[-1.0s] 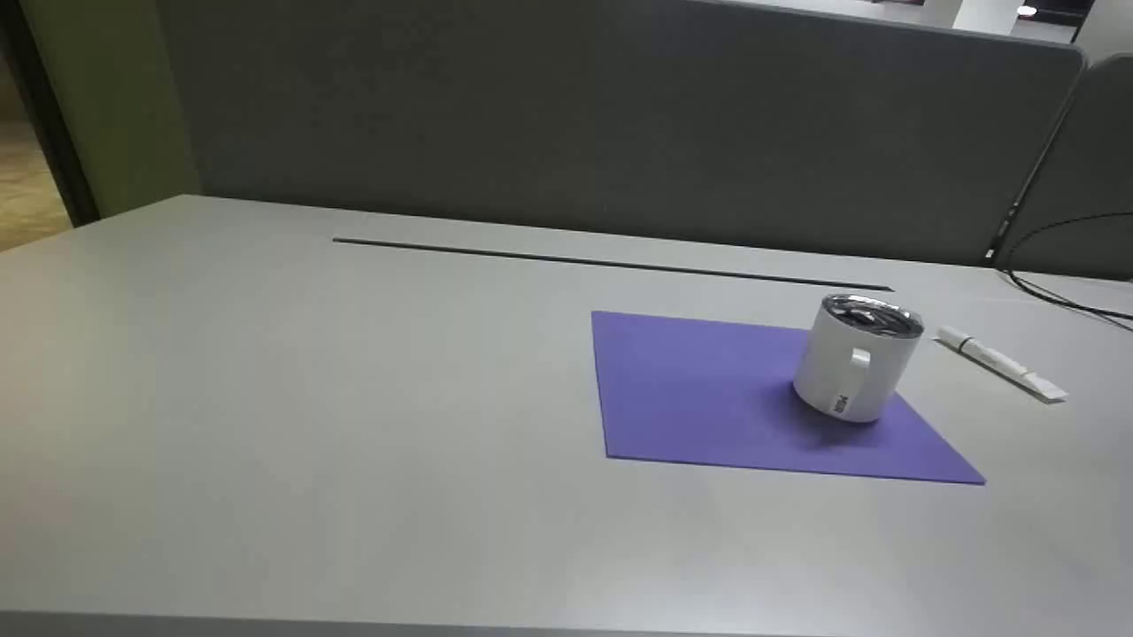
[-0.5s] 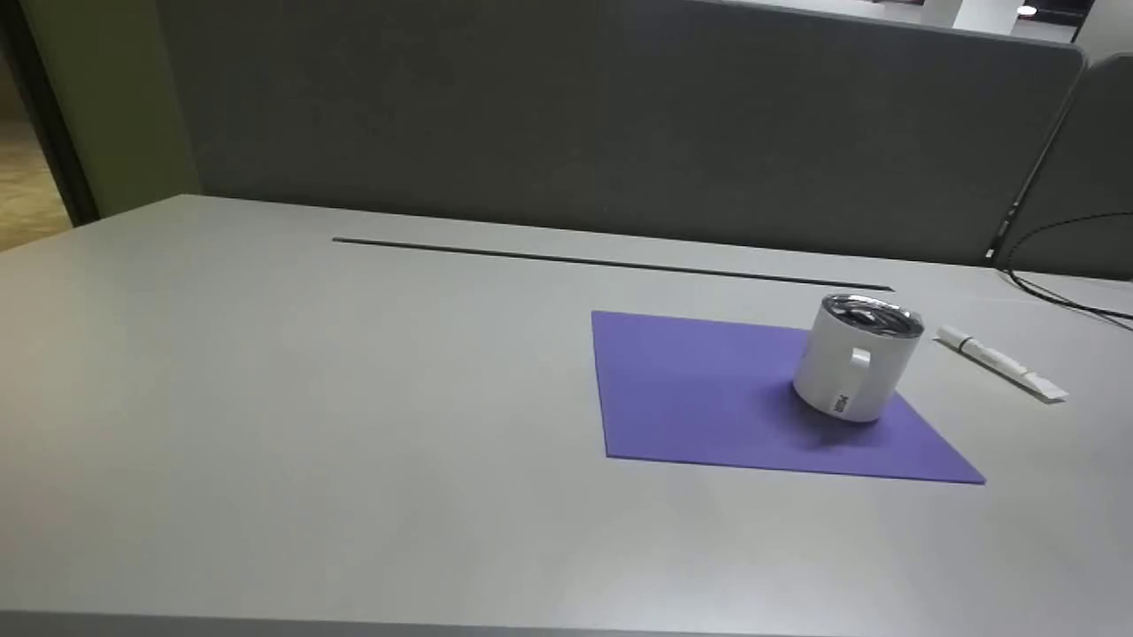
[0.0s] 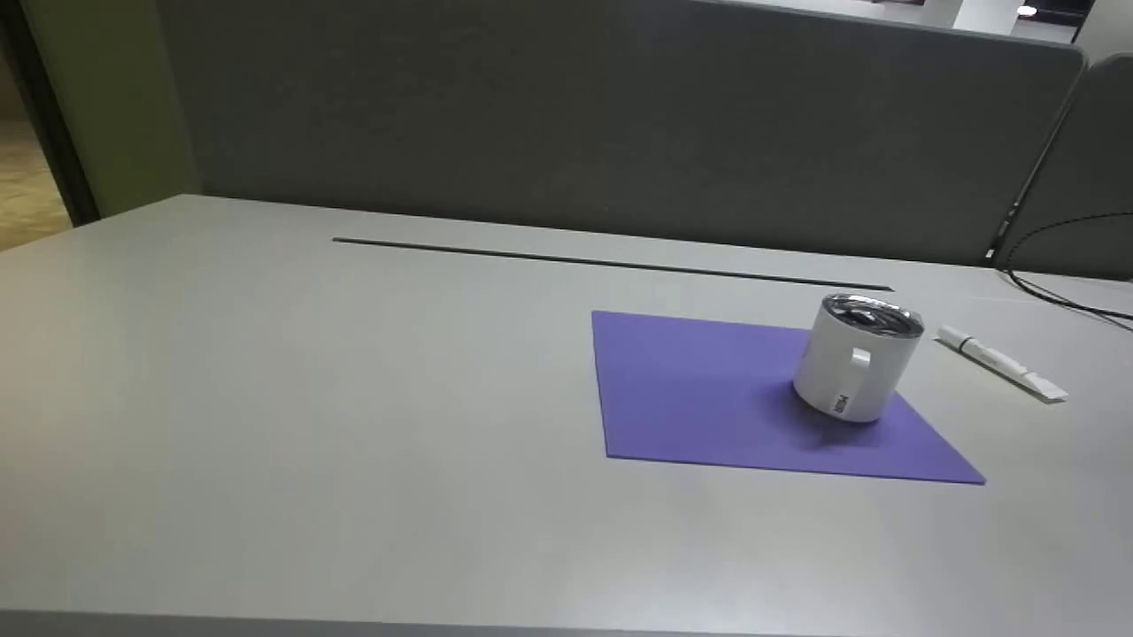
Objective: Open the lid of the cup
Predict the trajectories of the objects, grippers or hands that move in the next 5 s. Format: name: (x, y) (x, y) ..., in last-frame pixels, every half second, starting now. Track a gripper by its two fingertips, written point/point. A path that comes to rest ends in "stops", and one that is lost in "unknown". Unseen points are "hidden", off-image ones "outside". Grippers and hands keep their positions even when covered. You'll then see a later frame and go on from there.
black robot gripper: outside outside outside outside (952, 58)/(972, 58) (894, 170)/(912, 171) (890, 172)/(908, 174) (879, 231)/(895, 234) (866, 285)/(880, 289) (855, 314)/(869, 318) (860, 320)/(874, 322)

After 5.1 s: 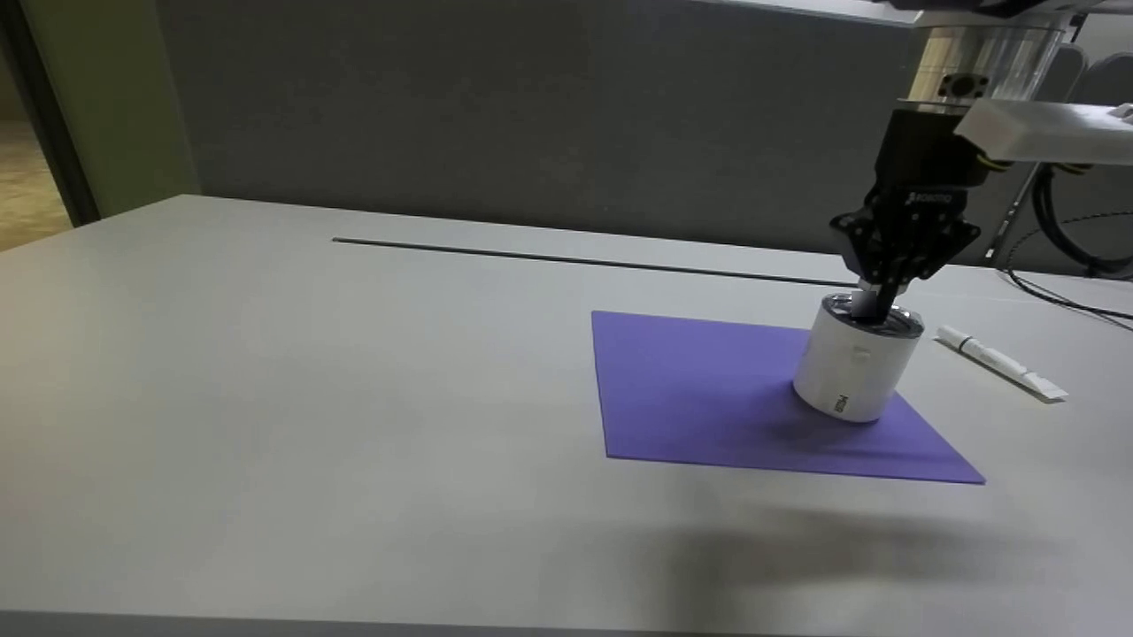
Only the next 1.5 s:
black robot gripper: (862, 320)/(876, 322) (856, 300)/(870, 304) (867, 216)/(894, 222) (910, 136)/(963, 143)

